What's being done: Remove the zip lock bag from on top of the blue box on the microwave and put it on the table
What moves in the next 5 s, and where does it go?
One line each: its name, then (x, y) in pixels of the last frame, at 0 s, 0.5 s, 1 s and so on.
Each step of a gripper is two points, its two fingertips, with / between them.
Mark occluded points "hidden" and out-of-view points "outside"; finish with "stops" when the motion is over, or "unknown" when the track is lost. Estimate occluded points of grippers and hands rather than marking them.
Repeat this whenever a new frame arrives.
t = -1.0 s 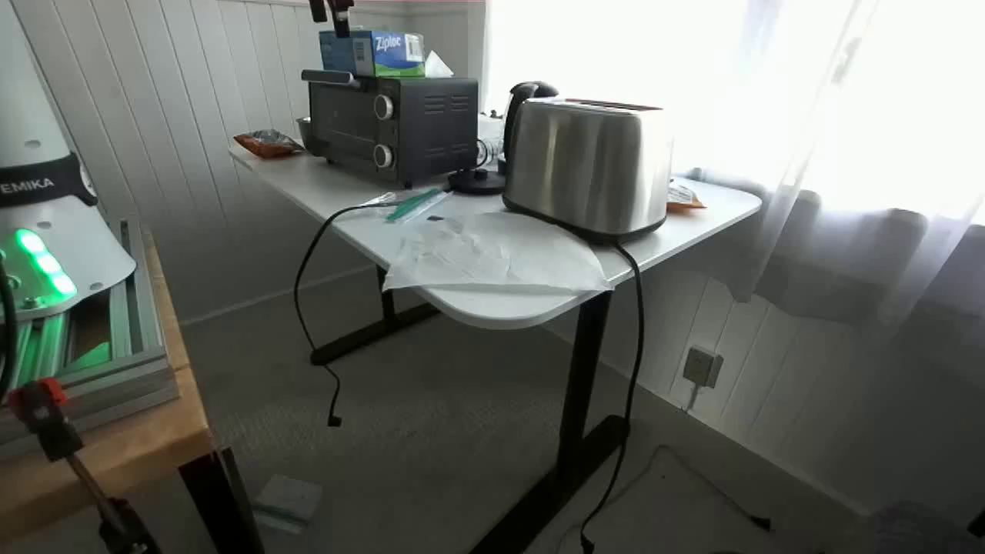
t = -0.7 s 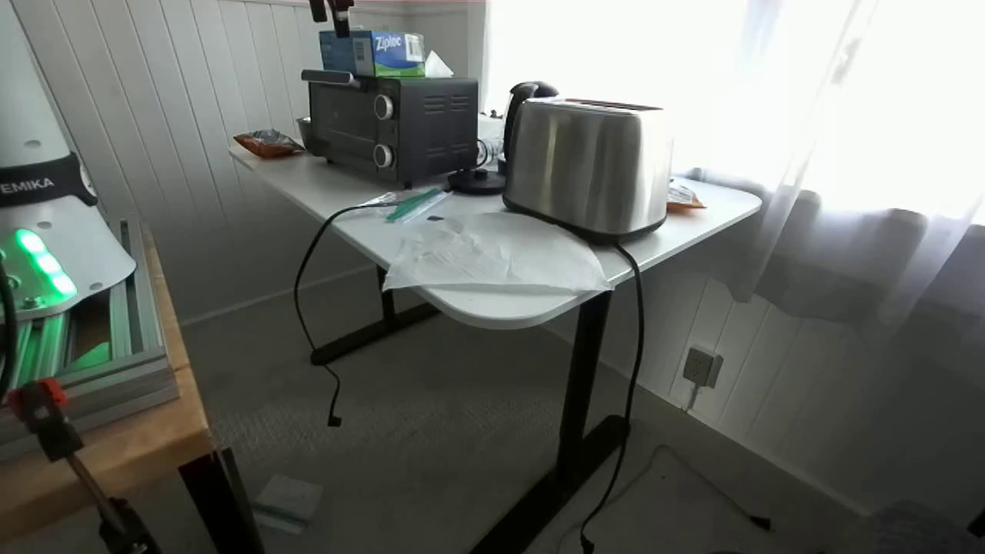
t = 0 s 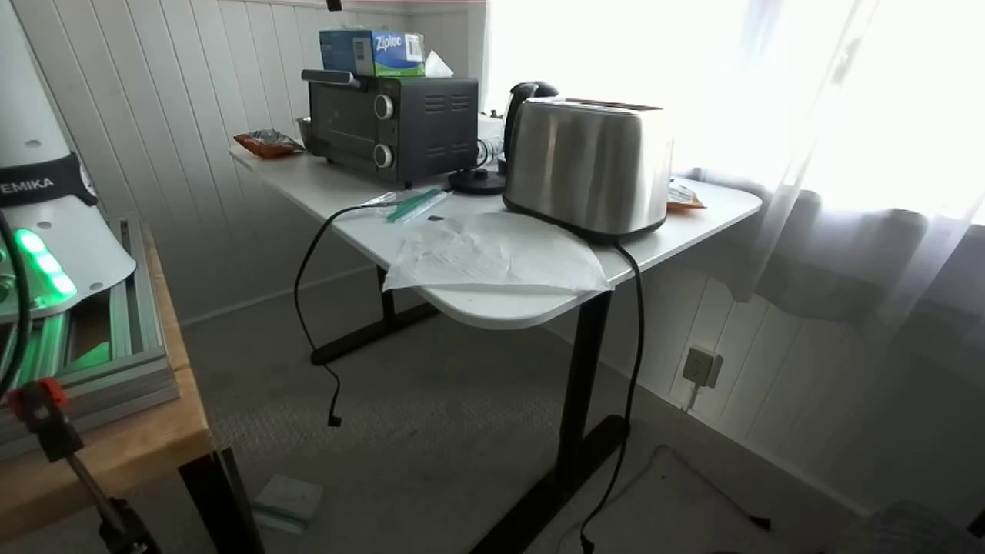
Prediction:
clear zip lock bag with green seal: (363, 29) (363, 29) (363, 29) (363, 29) (363, 29) (363, 29) (363, 29) (363, 29) (361, 26) (355, 19) (348, 9)
robot gripper: (312, 0)/(335, 11) outside (349, 0)/(371, 3) (363, 6)/(380, 13) (371, 13)/(390, 23) (373, 18)/(392, 28) (374, 22)/(389, 30) (375, 24)/(385, 31) (374, 22)/(381, 27) outside outside

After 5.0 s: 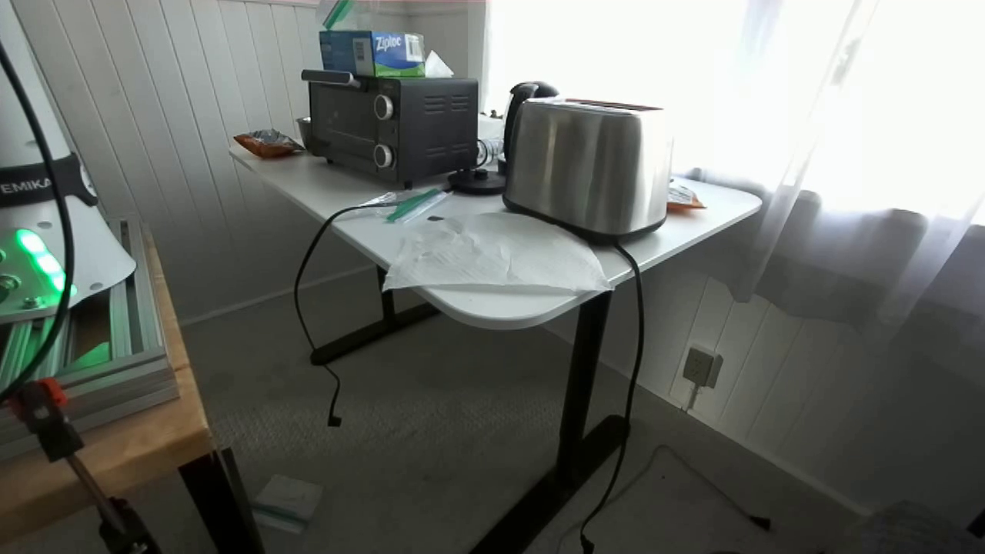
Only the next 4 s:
clear zip lock bag with green seal: (348, 9) (360, 8) (375, 15) (360, 96) (344, 177) (342, 188) stops

